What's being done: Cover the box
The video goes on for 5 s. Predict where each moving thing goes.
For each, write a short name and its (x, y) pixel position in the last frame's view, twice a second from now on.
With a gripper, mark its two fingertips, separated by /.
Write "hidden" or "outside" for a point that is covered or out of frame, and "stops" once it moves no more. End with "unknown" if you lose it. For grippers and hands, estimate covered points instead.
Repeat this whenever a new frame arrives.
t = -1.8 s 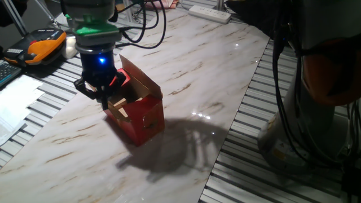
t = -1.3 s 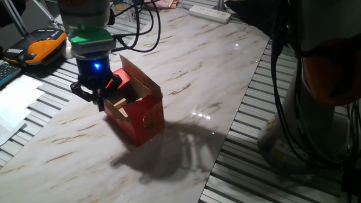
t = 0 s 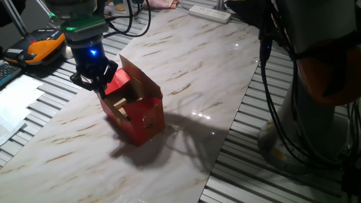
gripper: (102, 96)/(102, 96) (99, 102)/(99, 102) (98, 106)/(98, 106) (99, 101)/(99, 101) (102, 97)/(102, 97) (104, 96)/(104, 96) (105, 97)/(105, 97) (106, 98)/(106, 98) (106, 100)/(106, 100) (107, 99)/(107, 99) (108, 96)/(108, 96)

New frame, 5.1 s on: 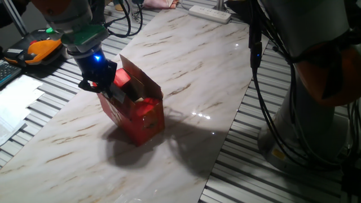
gripper: (108, 95)/(108, 95) (110, 92)/(110, 92) (110, 96)/(110, 96) (110, 99)/(110, 99) (111, 100)/(111, 100) (110, 96)/(110, 96) (114, 86)/(114, 86) (125, 74)/(125, 74) (131, 67)/(131, 67) (136, 66)/(136, 66) (138, 65)/(138, 65)

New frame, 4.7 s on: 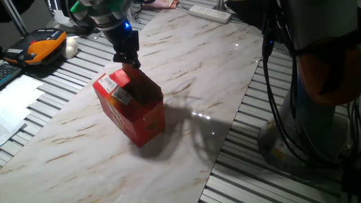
gripper: (137, 66)/(137, 66) (139, 65)/(139, 65) (140, 65)/(140, 65) (141, 65)/(141, 65) (138, 68)/(138, 68) (129, 77)/(129, 77) (125, 84)/(125, 84) (124, 86)/(124, 86) (124, 87)/(124, 87) (120, 80)/(120, 80) (114, 80)/(114, 80)

